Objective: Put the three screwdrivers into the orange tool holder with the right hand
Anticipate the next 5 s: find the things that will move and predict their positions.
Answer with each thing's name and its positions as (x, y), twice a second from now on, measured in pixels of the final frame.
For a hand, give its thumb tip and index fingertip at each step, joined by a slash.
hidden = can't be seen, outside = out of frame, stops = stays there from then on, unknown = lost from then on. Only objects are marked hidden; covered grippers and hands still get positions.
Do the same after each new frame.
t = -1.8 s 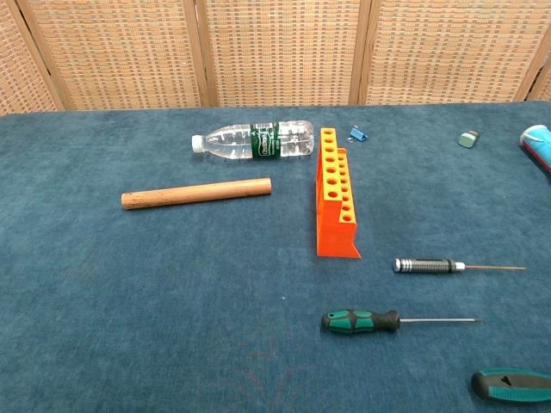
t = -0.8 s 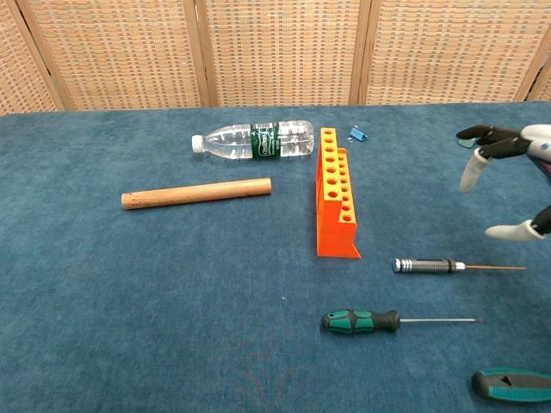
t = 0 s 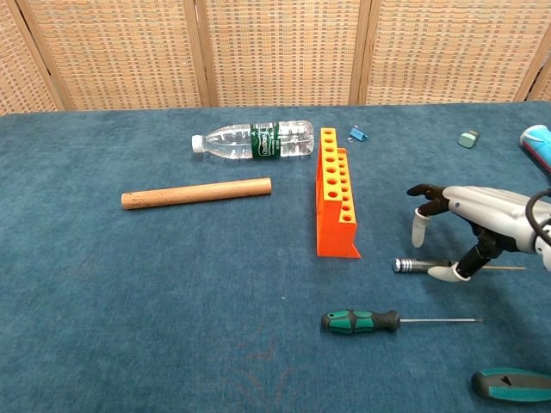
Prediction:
black and silver screwdriver: (444, 266) (444, 266) (444, 266) (443, 267) (431, 243) (425, 182) (411, 103) (387, 40) (352, 15) (334, 32) (322, 47)
right robot hand: (430, 271)/(418, 245) (421, 275)/(409, 253) (419, 277)/(409, 257) (416, 276)/(410, 259) (412, 251)/(406, 232) (411, 183)/(408, 158) (404, 98)/(404, 64) (382, 18)/(387, 0) outside outside (317, 24)/(324, 8)

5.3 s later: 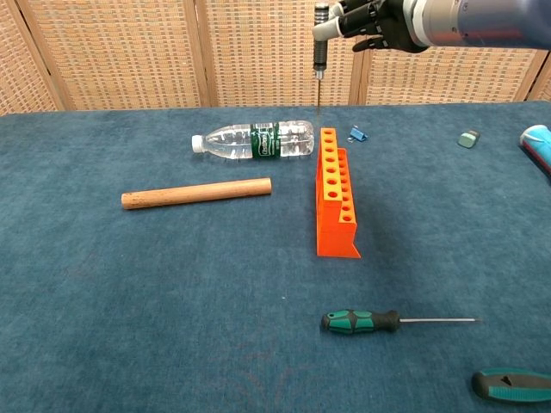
black and silver screwdriver: (320, 53) (329, 52) (330, 58) (329, 78) (328, 94) (329, 108) (330, 116) (330, 120) stops
right robot hand: (315, 33)/(324, 16) (324, 32)/(331, 15) (325, 37)/(333, 21) (325, 58)/(333, 42) (323, 74)/(331, 59) (326, 89)/(333, 73) (326, 98)/(333, 82) (327, 102)/(335, 85) (326, 108)/(336, 89) (324, 110)/(333, 75) (371, 118)/(369, 60)

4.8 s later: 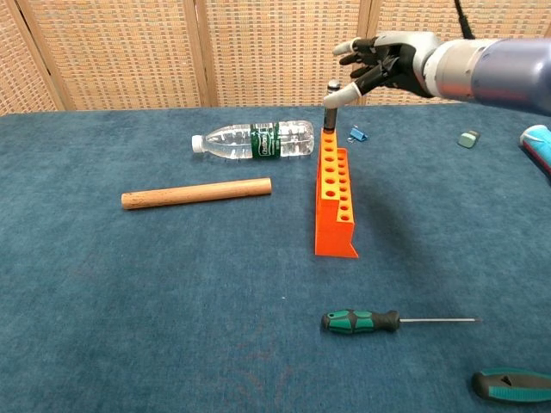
right robot hand: (325, 102)/(335, 52) (439, 142)/(421, 71) (474, 229)/(447, 178) (451, 295)/(425, 255) (398, 325)/(375, 289) (391, 333)/(368, 297) (397, 321)/(372, 284) (377, 320)/(347, 282) (363, 333)/(337, 293) (373, 341)/(348, 303) (364, 336)/(348, 306)

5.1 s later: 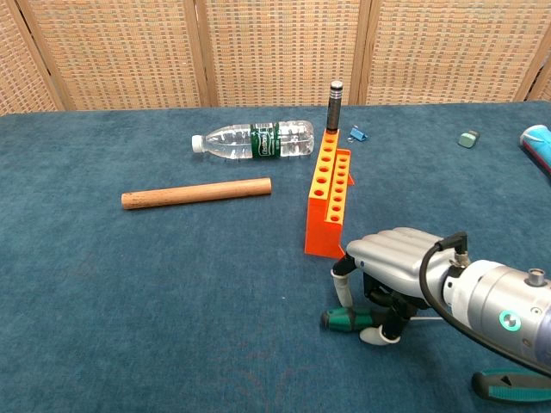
green and black screwdriver: (380, 319) (376, 314) (373, 302) (384, 220) (407, 121) (403, 59) (356, 48) (311, 59) (320, 57) (329, 63) (330, 69)
right robot hand: (362, 335)/(348, 306) (357, 331)/(347, 308) (352, 321)/(342, 297) (366, 231)/(361, 198) (393, 121)/(396, 84) (392, 50)/(404, 22) (345, 36)/(358, 18) (299, 48)/(311, 32) (308, 47)/(320, 30) (318, 50)/(330, 33) (318, 57)/(329, 39)

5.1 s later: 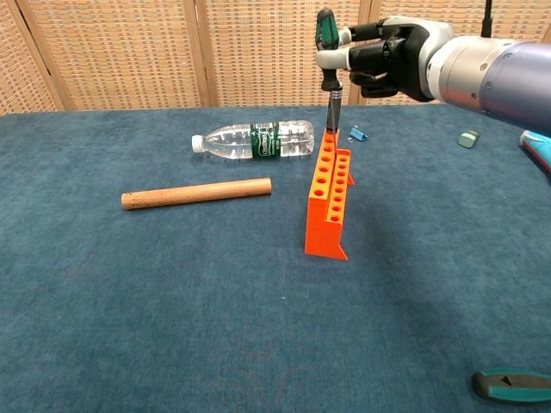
green and black screwdriver: (330, 70) (325, 70) (321, 72) (323, 90) (333, 93) (338, 98) (340, 108) (338, 123) (334, 139) (332, 146) (332, 149)
right robot hand: (318, 59)/(329, 40) (314, 59)/(325, 41) (310, 61)/(322, 43) (314, 78)/(325, 60) (325, 83)/(337, 64) (331, 87)/(345, 71) (333, 98)/(346, 80) (331, 113)/(343, 92) (327, 131)/(339, 107) (325, 138)/(336, 114) (322, 143)/(333, 118)

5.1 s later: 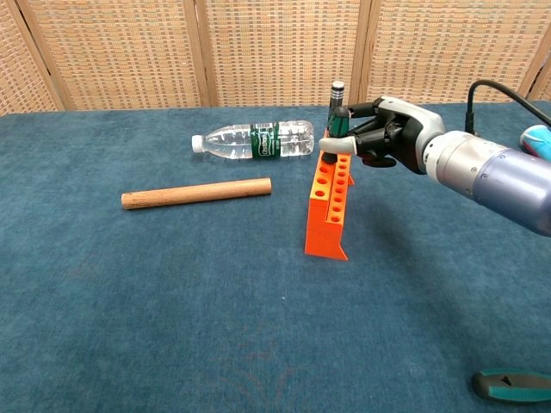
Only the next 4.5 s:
right robot hand: (321, 144)/(332, 119) (316, 138)/(326, 120) (312, 128)/(322, 113) (351, 107)/(352, 81) (418, 79)/(402, 38) (537, 209)/(492, 131) (549, 293)/(528, 232) (549, 361)/(516, 299) (549, 411)/(498, 350) (540, 410)/(492, 353)

